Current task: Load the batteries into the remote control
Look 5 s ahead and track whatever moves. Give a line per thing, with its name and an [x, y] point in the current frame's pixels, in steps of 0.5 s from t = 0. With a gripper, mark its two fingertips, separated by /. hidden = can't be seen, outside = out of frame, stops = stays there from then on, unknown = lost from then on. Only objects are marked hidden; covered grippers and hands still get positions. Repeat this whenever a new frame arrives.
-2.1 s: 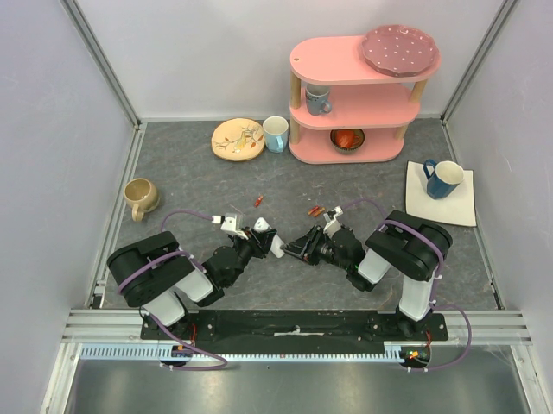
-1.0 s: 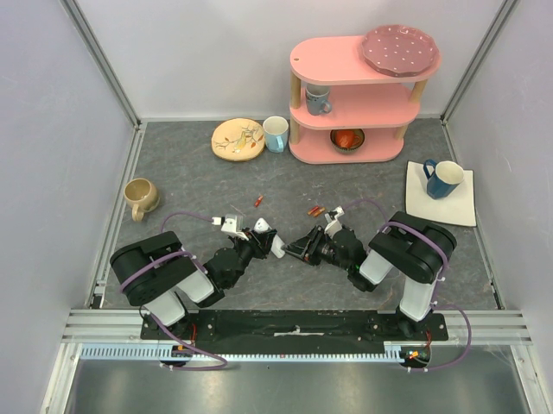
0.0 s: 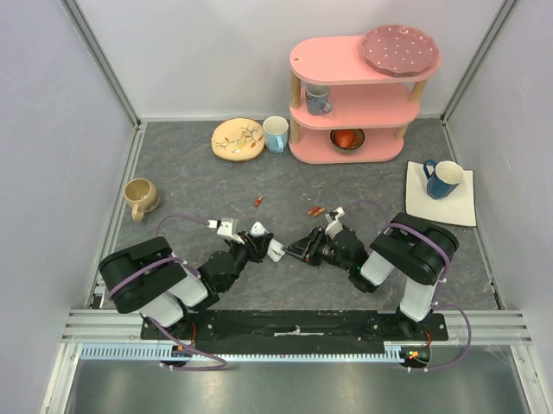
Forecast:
white remote control: [268, 241] [268, 242] [268, 243] [269, 245] [266, 244] [257, 241] [261, 255] [262, 266] [261, 271] [259, 268] [255, 263]
white battery cover: [277, 248] [277, 248] [281, 256] [288, 277] [294, 285] stops
robot's left gripper: [267, 232]/[272, 233] [267, 233]/[272, 233] [267, 233]/[272, 233] [270, 236]/[275, 236] [268, 230]/[273, 230] [259, 225]/[264, 225] [259, 242]/[261, 242] [271, 255]/[271, 256] [266, 259]/[266, 261] [265, 258]/[265, 260] [255, 246]/[255, 247]
robot's right gripper: [283, 248]/[286, 250] [283, 247]/[286, 250] [284, 246]/[289, 249] [283, 247]/[289, 249] [287, 244]/[294, 244] [313, 246]/[323, 243] [322, 240]/[336, 235] [308, 251]/[318, 244] [306, 251]/[315, 245] [307, 240]/[319, 234] [313, 197]/[327, 194]

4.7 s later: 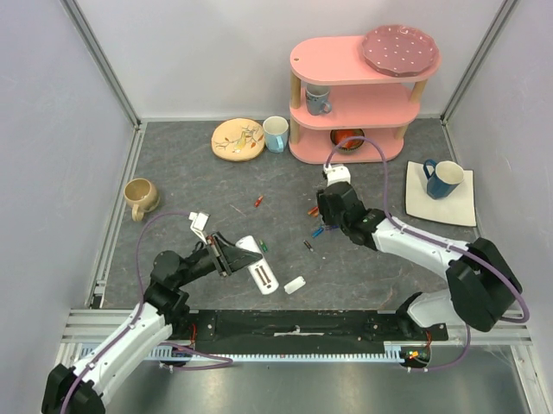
robot's right gripper: [322, 211]/[336, 207] [308, 208]/[324, 204] [307, 211]/[323, 204] [307, 212]/[321, 205] [306, 212]/[319, 206] [307, 211]/[317, 206] [297, 217]/[306, 210] [294, 227]/[301, 217] [294, 228]/[301, 218] [293, 212]/[305, 212] [304, 221]/[314, 227]

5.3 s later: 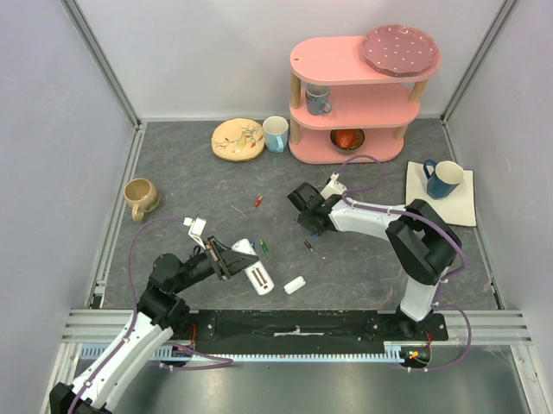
robot's right gripper: [304, 219]/[314, 225] [302, 218]/[312, 224] [297, 216]/[312, 224] [300, 212]/[319, 216] [298, 221]/[311, 212] [296, 227]/[304, 219] [300, 224]/[305, 219] [298, 225]/[300, 224] [298, 229]/[303, 225] [300, 227]/[302, 226] [307, 232]/[307, 232]

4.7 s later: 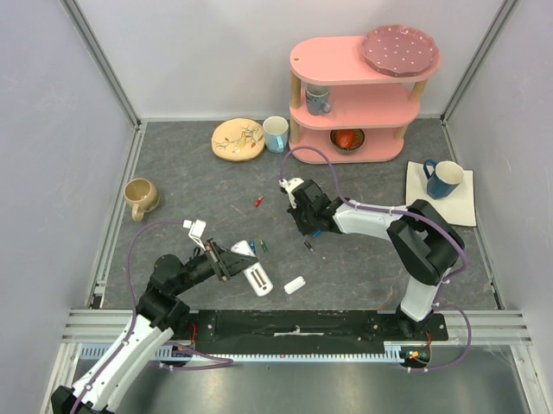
white remote control: [251, 268] [257, 256] [264, 246] [271, 248] stops
red-orange battery: hidden [306, 222] [307, 229] [293, 247] [283, 257] stops
robot's left gripper: [255, 256]/[256, 257] [259, 245]/[261, 245] [265, 230]/[267, 230] [272, 238]/[273, 236] [276, 238]/[277, 237] [277, 239]/[278, 238] [277, 239]/[278, 238] [277, 241]/[278, 239] [279, 242]/[280, 241] [279, 239]/[280, 238] [279, 237]/[280, 236]
robot's right gripper: [302, 227]/[302, 227] [309, 228]/[309, 228] [315, 235]/[315, 235] [298, 252]/[298, 252] [289, 261]/[289, 261] [283, 259]/[283, 259] stops

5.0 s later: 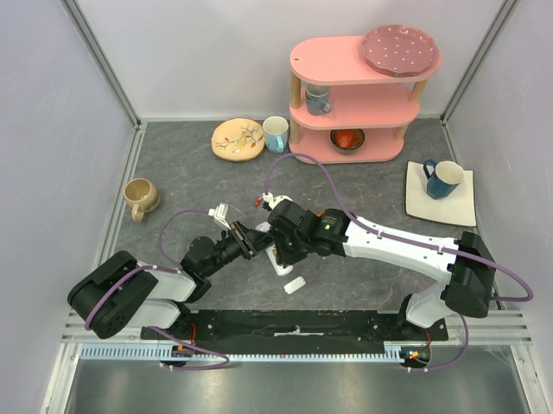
white remote control: [274, 248] [275, 250] [276, 251] [276, 253] [277, 253] [278, 253] [279, 252] [283, 248] [283, 247] [283, 247] [285, 239]
red-orange battery: [279, 257] [280, 260] [281, 264] [282, 267] [283, 267] [283, 266] [283, 264] [286, 258] [286, 257] [286, 256] [289, 248]
robot's left gripper: [279, 237]/[280, 236] [280, 238]/[281, 237] [280, 239]/[282, 238] [281, 241]/[283, 240] [281, 239]/[282, 238] [281, 239]/[282, 238] [284, 241]/[285, 240] [289, 237]/[290, 235] stops
robot's right gripper: [280, 259]/[280, 259] [277, 259]/[279, 258] [275, 260]/[281, 257] [272, 258]/[278, 255] [272, 256]/[279, 252] [278, 254]/[286, 249] [288, 243]/[306, 232] [287, 261]/[303, 247] [291, 265]/[303, 252] stops

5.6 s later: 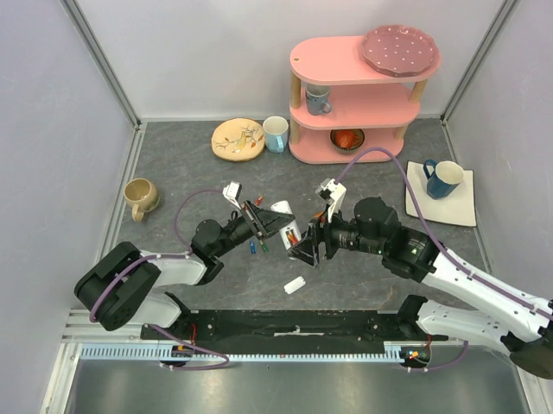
robot's right gripper: [288, 251]/[301, 236] [303, 229]/[316, 220] [310, 228]/[317, 223] [304, 234]/[311, 229] [302, 235]/[310, 230] [302, 233]/[313, 227] [302, 240]/[313, 231] [299, 243]/[311, 234] stops

